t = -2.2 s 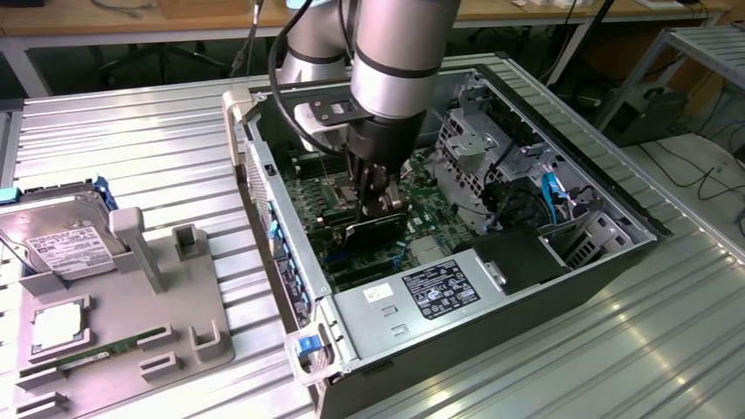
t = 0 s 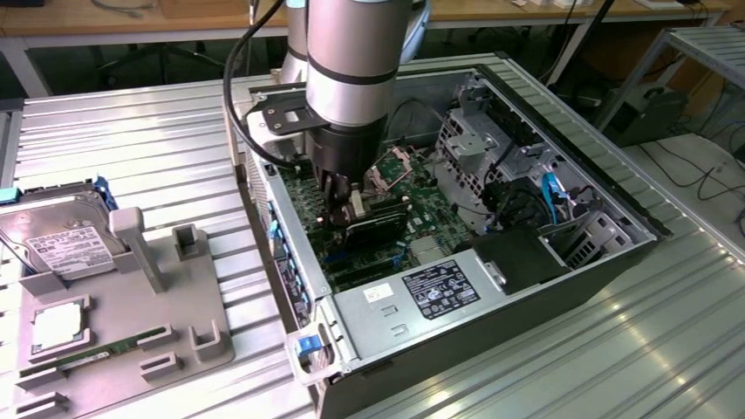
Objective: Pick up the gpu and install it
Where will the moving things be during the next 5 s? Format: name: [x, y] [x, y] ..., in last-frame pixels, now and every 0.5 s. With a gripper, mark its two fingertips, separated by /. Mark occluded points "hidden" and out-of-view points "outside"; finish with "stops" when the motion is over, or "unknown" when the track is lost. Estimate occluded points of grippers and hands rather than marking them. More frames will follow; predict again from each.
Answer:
gripper: [333, 226]/[333, 226] [335, 225]/[335, 226] [337, 225]/[337, 225] [337, 225]/[337, 225] [337, 226]/[337, 226] [336, 228]/[336, 228] [336, 229]/[336, 230] [336, 225]/[336, 225] [341, 223]/[341, 224] [348, 221]/[348, 222] [355, 219]/[355, 220]

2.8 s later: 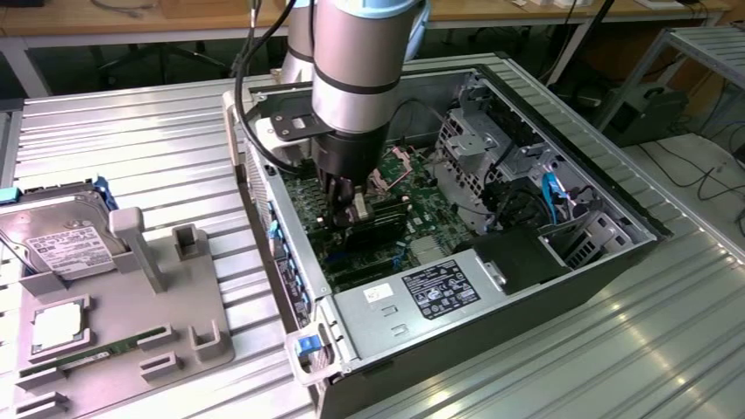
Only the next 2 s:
gripper: [336, 229]/[336, 230] [336, 226]/[336, 226] [338, 224]/[338, 225] [345, 222]/[345, 223] [353, 220]/[353, 220]

